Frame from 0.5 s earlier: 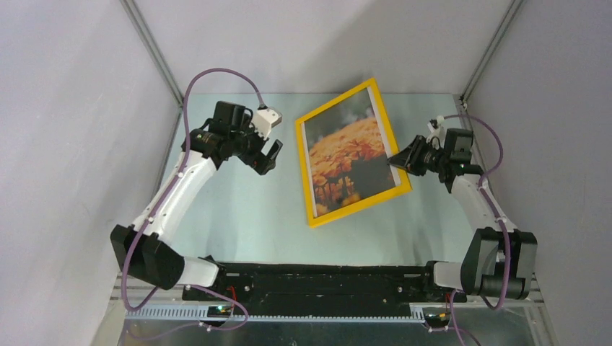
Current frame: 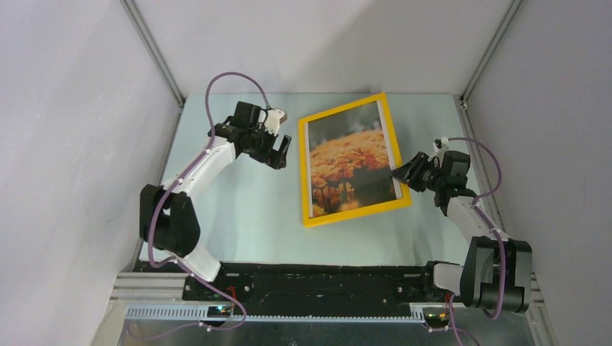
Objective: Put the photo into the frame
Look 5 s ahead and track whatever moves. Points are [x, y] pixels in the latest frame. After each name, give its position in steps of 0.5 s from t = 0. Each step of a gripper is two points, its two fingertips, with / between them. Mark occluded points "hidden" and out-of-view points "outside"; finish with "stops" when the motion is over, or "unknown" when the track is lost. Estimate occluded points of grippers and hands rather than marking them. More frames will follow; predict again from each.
robot's left gripper: [263, 154]/[284, 164] [270, 163]/[290, 170] [279, 172]/[298, 175] [293, 174]/[311, 172] [295, 174]/[312, 171] [283, 174]/[302, 170] [281, 173]/[299, 170] [266, 170]/[287, 169] [229, 148]/[255, 148] [189, 150]/[221, 147] [187, 163]/[219, 160]
robot's right gripper: [390, 172]/[396, 176] [387, 178]/[396, 184] [386, 182]/[394, 188] [382, 185]/[392, 192] [378, 182]/[390, 190] [378, 184]/[393, 192] [383, 182]/[399, 189] [393, 171]/[413, 178] [422, 158]/[445, 166] [431, 165]/[457, 172] [430, 171]/[457, 175]

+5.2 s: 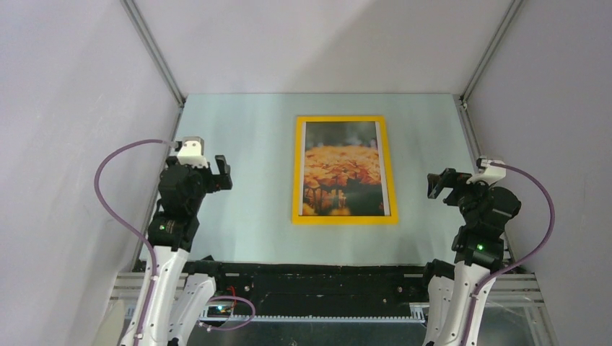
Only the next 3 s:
robot's right gripper: [430, 174]/[459, 177] [432, 176]/[461, 179] [425, 181]/[453, 181] [423, 183]/[451, 182] stops

